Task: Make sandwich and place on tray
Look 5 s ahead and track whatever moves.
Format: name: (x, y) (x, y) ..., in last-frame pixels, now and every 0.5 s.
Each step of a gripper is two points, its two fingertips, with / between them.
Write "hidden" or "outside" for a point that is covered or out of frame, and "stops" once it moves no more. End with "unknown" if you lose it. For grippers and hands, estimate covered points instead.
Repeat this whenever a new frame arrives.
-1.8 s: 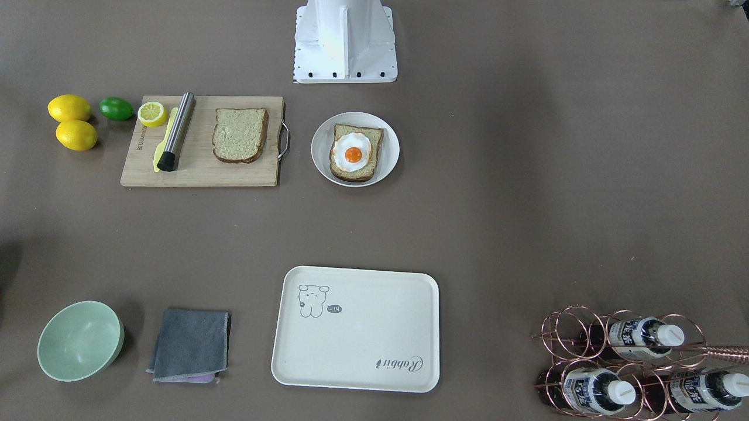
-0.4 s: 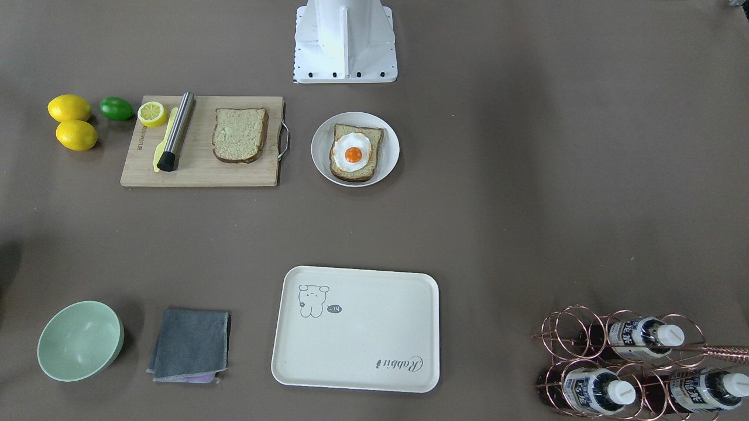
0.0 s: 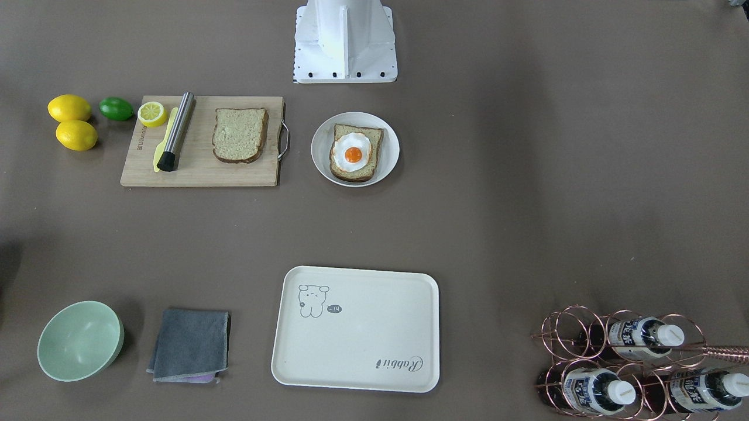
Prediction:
robot's right gripper: outside outside outside outside outside (32, 123)/outside (126, 122)/(89, 131) (200, 121)/(163, 126) (225, 131)/(192, 133) (231, 133)/(201, 135) (231, 133)/(206, 134)

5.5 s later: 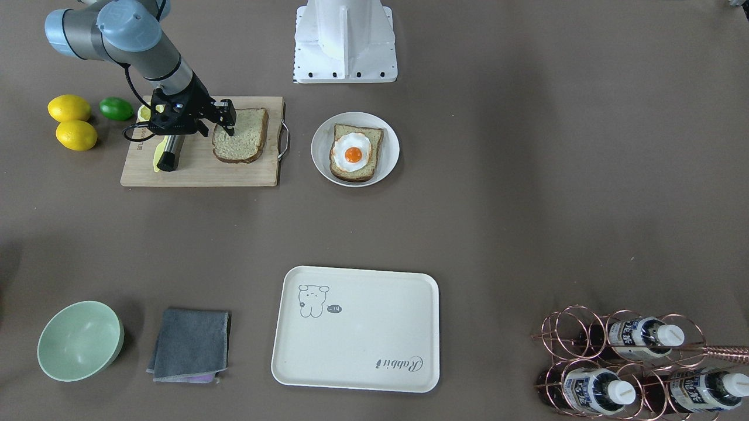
plain bread slice: (240, 134) (245, 135) (250, 136) (290, 138) (333, 141) (348, 143) (359, 145) stops
robot's right gripper: (231, 134)/(208, 134) (226, 135)/(217, 135) (238, 130)/(234, 130) (276, 127)/(273, 128) (315, 133)/(313, 133) (341, 140)/(339, 140) (344, 138)/(342, 139) (343, 138)/(341, 138) (341, 139)/(338, 139) (349, 138)/(328, 140) (344, 137)/(308, 140)

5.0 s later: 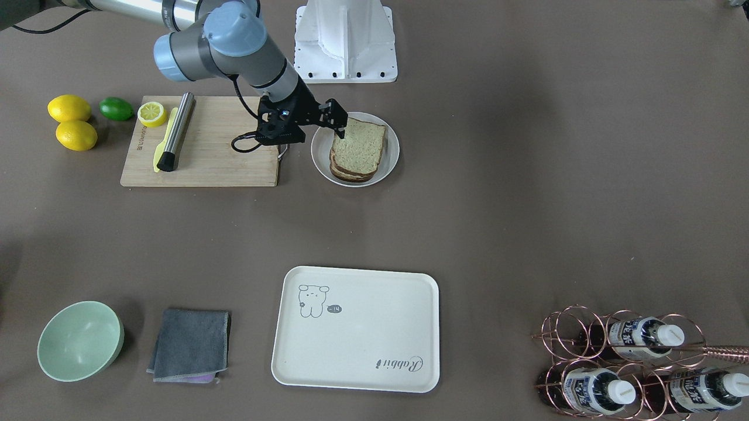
robot's left gripper: outside (741, 123)/(697, 122) (647, 133)/(607, 130) (559, 142)/(517, 139) (483, 141)/(443, 135) (444, 164)/(410, 155) (427, 165)/(400, 157) (413, 157)/(393, 152) (403, 157)/(386, 153) (399, 160)/(384, 156) (391, 158)/(389, 157)
robot's right gripper: (340, 137)/(304, 141) (287, 149)/(250, 149) (220, 159)/(180, 161) (122, 166)/(78, 170) (23, 154)/outside outside outside stops

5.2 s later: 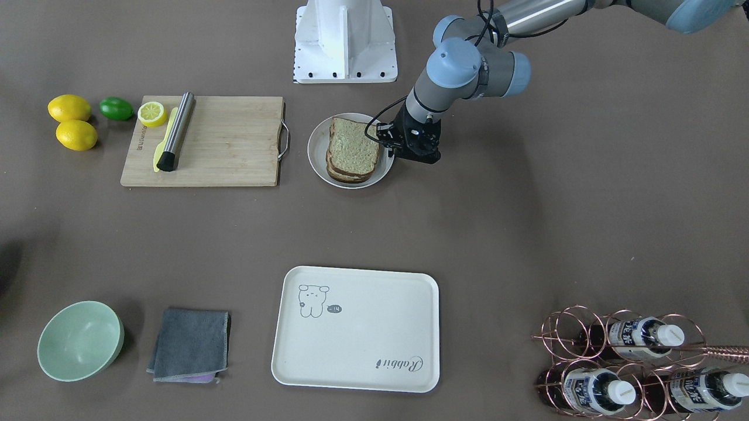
plain bread slice: (353, 147) (349, 155) (346, 163) (353, 215) (362, 271) (369, 317) (371, 330) (365, 328) (359, 326) stops
round white plate: (351, 151) (347, 159) (343, 167) (351, 219) (361, 275) (368, 320) (369, 333) (364, 331) (358, 330) stops
bread slice with fried egg: (352, 154) (348, 163) (344, 171) (353, 223) (362, 279) (369, 324) (371, 336) (365, 334) (359, 333) stops
robot's left gripper: (389, 158)/(388, 158) (383, 157)/(382, 157) (386, 168)/(384, 168) (404, 207)/(402, 207) (425, 275)/(423, 275) (423, 319)/(421, 319) (423, 329)/(422, 329) (417, 328)/(415, 328) (411, 327)/(409, 327) (414, 329)/(405, 329) (435, 326)/(409, 325)
robot's right gripper: outside outside outside outside outside outside outside outside (4, 149)/outside stops

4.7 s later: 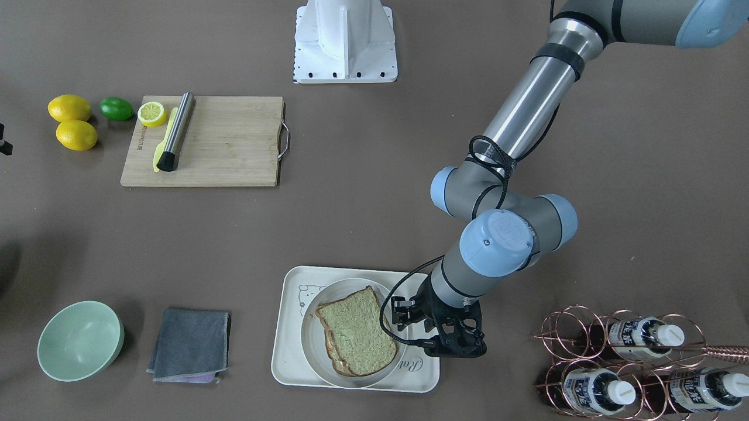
robot's left gripper: (424, 330)/(399, 329) (463, 306)/(437, 306) (564, 246)/(534, 245) (697, 180)/(659, 174) outside/(726, 135) outside outside outside outside outside outside
robot's right gripper: (8, 151)/outside (9, 154)/outside (7, 155)/outside outside outside outside outside outside outside outside outside

